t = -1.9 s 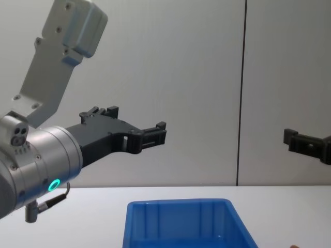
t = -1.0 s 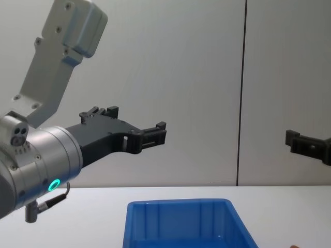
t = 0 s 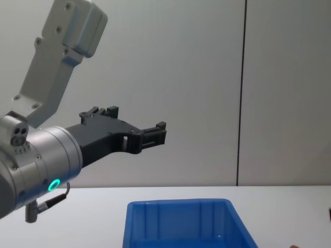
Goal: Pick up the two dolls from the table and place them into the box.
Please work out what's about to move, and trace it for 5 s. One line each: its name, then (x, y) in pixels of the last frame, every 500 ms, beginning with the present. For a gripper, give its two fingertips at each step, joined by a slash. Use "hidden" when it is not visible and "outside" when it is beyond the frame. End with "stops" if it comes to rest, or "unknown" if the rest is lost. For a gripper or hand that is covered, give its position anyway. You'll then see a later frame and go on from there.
pink toy pig: hidden hidden hidden hidden (330, 242) (321, 192) (270, 164) (209, 233) (207, 247) stops
right gripper: (330, 214)/(330, 196) outside outside outside outside (312, 210)/(330, 200) (261, 181)/(280, 173) (203, 195)/(224, 182) (190, 200)/(226, 178) (226, 215)/(264, 195) (263, 230)/(302, 211)

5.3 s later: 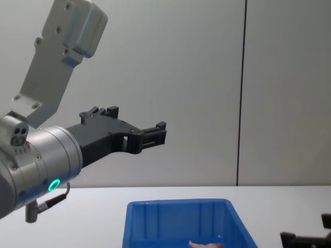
pink toy pig: (207, 247) (207, 247) (207, 247) (207, 247) (207, 247) (207, 247) (194, 244) (186, 242) stops
brown toy lion: hidden (295, 247) (295, 247) (294, 232) (292, 208) (254, 176) hidden hidden hidden hidden hidden
left gripper: (114, 112)/(162, 127) (114, 112)/(162, 127) (114, 112)/(162, 127) (114, 112)/(162, 127) (114, 112)/(162, 127) (114, 112)/(162, 127) (114, 112)/(162, 127) (114, 112)/(162, 127) (113, 113)/(161, 128) (96, 136)/(145, 152) (69, 175)/(119, 191)
right gripper: (285, 239)/(325, 221) outside outside outside (288, 209)/(306, 198) (253, 182)/(270, 171) (216, 184)/(242, 168) (221, 195)/(255, 175) (257, 194)/(293, 177) (277, 194)/(314, 178) (284, 193)/(321, 178)

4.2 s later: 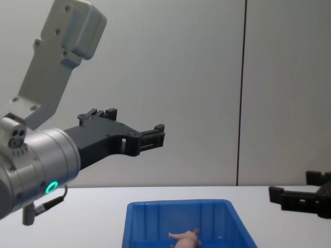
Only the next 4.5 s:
round blue toy: hidden hidden hidden hidden hidden hidden hidden (78, 230) (122, 174) hidden
left gripper: (113, 113)/(161, 129) (85, 151)/(135, 168) (58, 190)/(108, 207) (41, 213)/(93, 230) outside outside outside (65, 228)/(88, 238) (108, 172)/(130, 180) (138, 153)/(178, 168)
right gripper: (273, 194)/(310, 178) (280, 194)/(317, 178) (287, 193)/(323, 179) (291, 193)/(328, 179) stops

